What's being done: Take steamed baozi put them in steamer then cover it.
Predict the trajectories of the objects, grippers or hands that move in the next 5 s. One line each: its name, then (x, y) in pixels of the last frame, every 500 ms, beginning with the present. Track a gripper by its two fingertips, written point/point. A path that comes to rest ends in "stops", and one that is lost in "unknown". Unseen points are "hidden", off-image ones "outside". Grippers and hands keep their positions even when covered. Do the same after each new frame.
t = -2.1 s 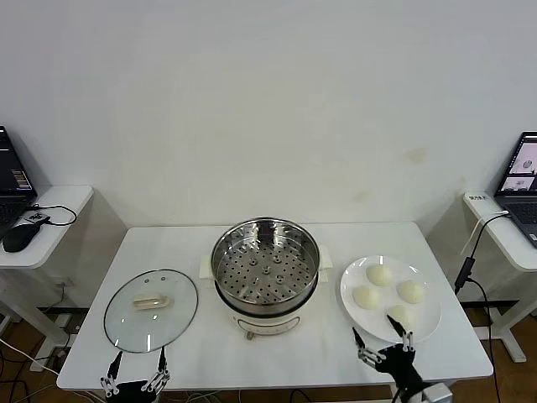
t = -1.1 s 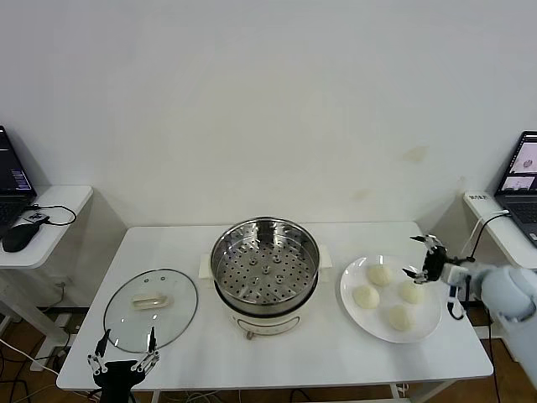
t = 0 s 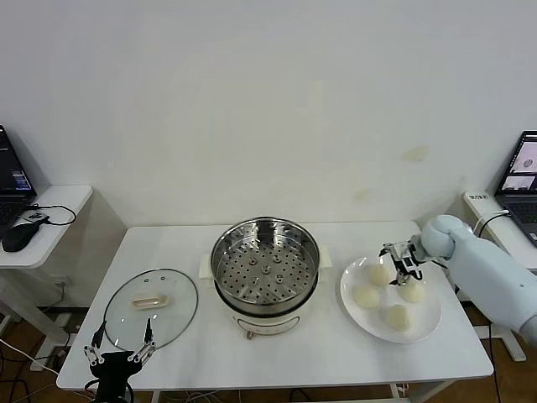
white baozi: (379, 275) (380, 272) (380, 270) (371, 264) (325, 238) (279, 212) (262, 233) (258, 242) stops
robot's right gripper: (380, 258)/(389, 285) (379, 264)/(387, 287) (379, 266)/(387, 284) (377, 239)/(385, 258) (329, 190)/(338, 211) (263, 211)/(279, 228) (252, 231)/(271, 242) (247, 234)/(270, 245) (256, 209)/(281, 228) (330, 209)/(345, 238) (370, 251)/(382, 281)

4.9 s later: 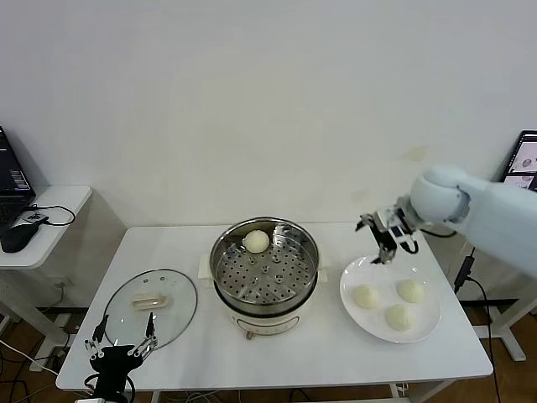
white baozi: (366, 296) (366, 296) (366, 296) (366, 296) (366, 294) (371, 258) (313, 222) (253, 240) (232, 263) (230, 268) (230, 268)
robot's right gripper: (366, 243)/(378, 274) (378, 273)/(389, 303) (369, 280)/(379, 309) (364, 284)/(372, 310) (366, 283)/(372, 304) (362, 235)/(368, 257) (294, 211)/(298, 235) (247, 239)/(250, 262) (234, 253)/(236, 279) (259, 224)/(267, 254) (342, 239)/(356, 269)

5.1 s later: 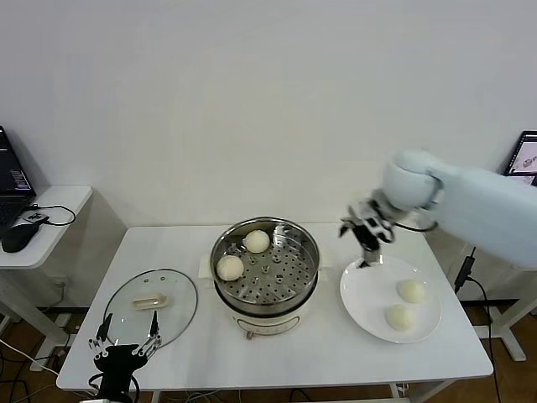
white baozi: (400, 317) (400, 317) (402, 317) (403, 312) (402, 303) (402, 294) (366, 237) (289, 236) (266, 267) (261, 283) (261, 288)
robot's right gripper: (356, 247)/(370, 278) (392, 286)/(408, 317) (401, 300)/(415, 330) (400, 309)/(412, 336) (399, 307)/(407, 328) (398, 278)/(405, 299) (352, 221)/(359, 243) (278, 232)/(290, 253) (255, 266)/(273, 281) (252, 282)/(273, 295) (255, 262)/(284, 280)

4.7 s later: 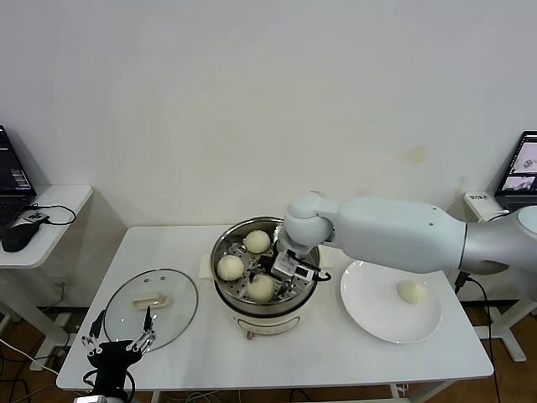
white baozi: (411, 291) (411, 291) (411, 291) (412, 291) (412, 291) (413, 291) (413, 290) (413, 284) (378, 272) (335, 259) (291, 246)
robot's right gripper: (252, 281)/(279, 296) (264, 240)/(290, 262) (333, 220)/(345, 251) (389, 248)/(398, 278) (404, 268)/(413, 297) (410, 277)/(417, 305) (410, 280)/(417, 305) (412, 277)/(417, 297) (385, 231)/(389, 253) (317, 212)/(320, 235) (286, 233)/(288, 255)

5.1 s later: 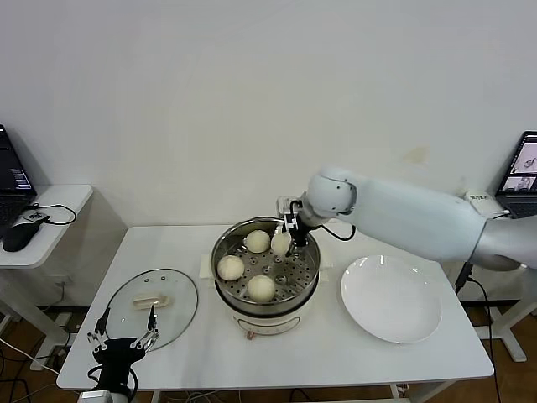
white baozi: (283, 243) (284, 254) stops
glass lid with cream handle: (151, 311) (151, 311) (151, 311) (151, 311) (151, 311) (151, 311) (151, 311) (151, 311) (151, 311) (149, 308) (138, 302)
robot's left gripper: (109, 310)/(152, 308) (109, 310)/(152, 308) (108, 308)/(151, 305) (102, 305)/(145, 303) (86, 298)/(126, 307) (114, 298)/(132, 317) (133, 291)/(142, 311) (138, 278)/(145, 297) (138, 272)/(145, 292) (141, 278)/(144, 286) (132, 275)/(133, 277)
robot's right gripper: (286, 236)/(288, 258) (287, 246)/(290, 269) (287, 232)/(289, 262) (290, 208)/(278, 239) (344, 194)/(314, 216) (445, 219)/(404, 228) (493, 251)/(446, 254) (508, 270)/(460, 271) (505, 277)/(458, 278) (497, 279)/(450, 281) (494, 276)/(448, 279)

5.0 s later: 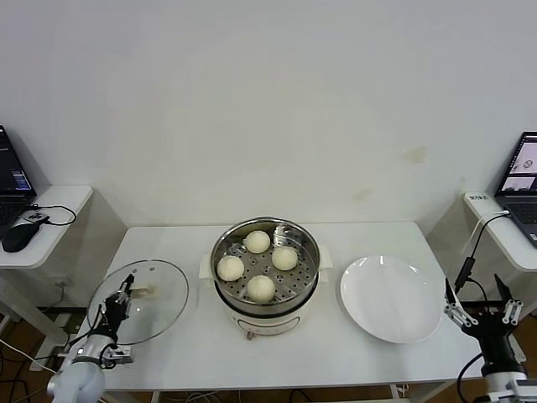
glass lid with cream handle: (138, 302) (117, 282) (153, 257) (199, 257) (233, 259) (253, 260) (266, 261) stops
robot's left gripper: (132, 275)/(133, 277) (107, 253)/(109, 255) (141, 222)/(142, 224) (188, 222)/(189, 224) (226, 224)/(227, 226) (254, 224)/(255, 227) (261, 225)/(261, 228) (261, 228)/(262, 231) (260, 226)/(261, 234) (250, 226)/(256, 249) (196, 253)/(226, 275)
robot's right gripper: (494, 276)/(448, 279) (482, 276)/(438, 280) (468, 280)/(424, 285) (444, 282)/(404, 289) (427, 286)/(389, 295) (428, 290)/(390, 299) (428, 293)/(390, 302) (427, 294)/(390, 303) (425, 295)/(387, 304) (421, 297)/(385, 307) (415, 300)/(379, 311)

